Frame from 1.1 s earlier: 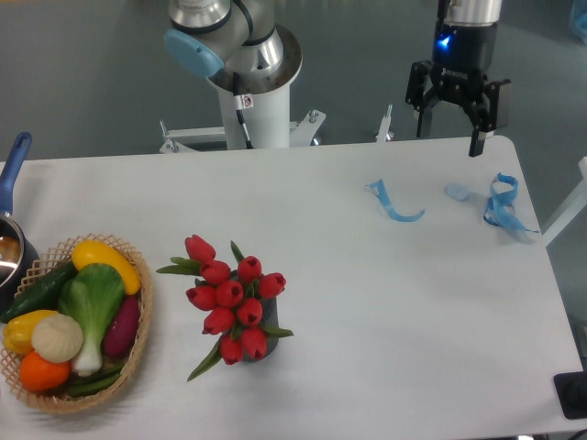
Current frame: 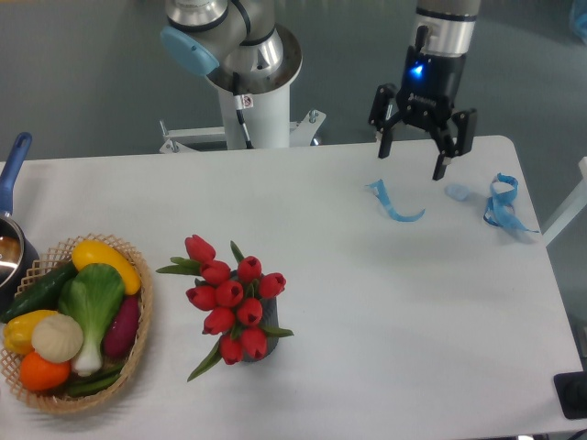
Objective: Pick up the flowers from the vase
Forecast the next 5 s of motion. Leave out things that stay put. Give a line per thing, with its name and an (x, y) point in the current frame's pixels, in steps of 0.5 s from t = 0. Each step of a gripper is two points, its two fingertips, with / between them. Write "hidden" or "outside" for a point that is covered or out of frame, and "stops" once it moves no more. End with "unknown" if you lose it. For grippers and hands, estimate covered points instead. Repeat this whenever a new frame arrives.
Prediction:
red tulip bouquet: (231, 301) (231, 301) (231, 301) (231, 301) (231, 301) (231, 301) (230, 303) (231, 294) (233, 272) (238, 244) (299, 214)
gripper: (433, 178)/(382, 158) (378, 218)/(327, 190) (330, 258)/(283, 224) (282, 292)/(241, 252) (261, 304)/(223, 261) (257, 319)/(221, 275) (247, 322)/(221, 289) (248, 314)/(232, 296) (244, 298)/(226, 279) (236, 269)/(213, 248) (271, 248)/(243, 229)

